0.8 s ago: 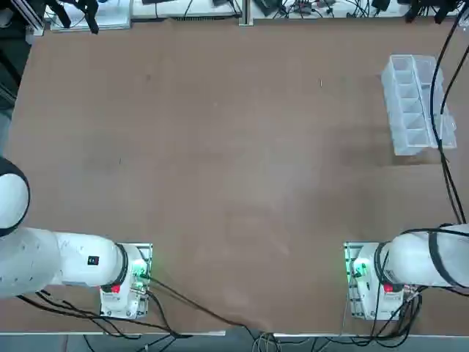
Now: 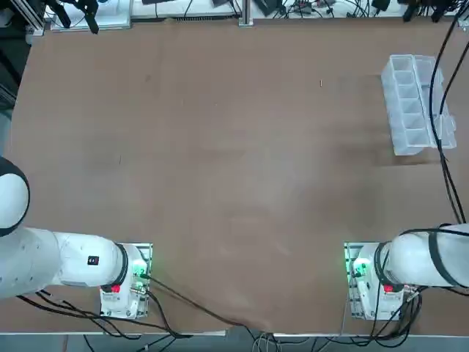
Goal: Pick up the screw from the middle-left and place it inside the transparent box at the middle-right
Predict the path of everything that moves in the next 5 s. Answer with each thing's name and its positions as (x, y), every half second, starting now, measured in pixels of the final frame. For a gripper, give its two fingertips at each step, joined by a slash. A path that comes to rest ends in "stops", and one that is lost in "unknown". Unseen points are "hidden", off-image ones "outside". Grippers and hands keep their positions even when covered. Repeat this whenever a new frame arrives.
right gripper: (406, 21)/(435, 22) (370, 33)/(395, 34) (334, 45)/(354, 45) (326, 58)/(344, 59) (319, 70)/(335, 73) (317, 78)/(331, 80) (317, 81)/(330, 82) (317, 83)/(328, 84) (317, 84)/(325, 85) (319, 84)/(323, 85) (322, 80)/(325, 80)

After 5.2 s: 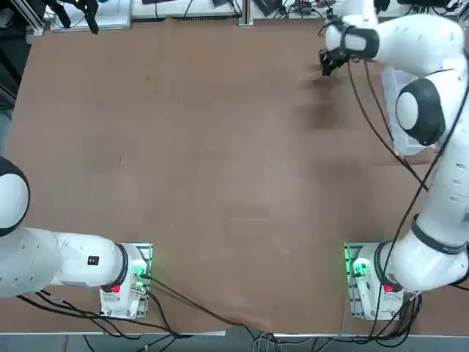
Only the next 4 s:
small metal screw: (325, 74) (377, 53) (403, 67) (410, 75) hidden hidden hidden hidden hidden
right gripper: (324, 75)/(327, 75) (376, 54)/(379, 54) (402, 67)/(405, 67) (408, 77)/(412, 77) (407, 80)/(415, 78) (406, 83)/(418, 80) (411, 64)/(427, 60) (421, 22)/(443, 17) outside

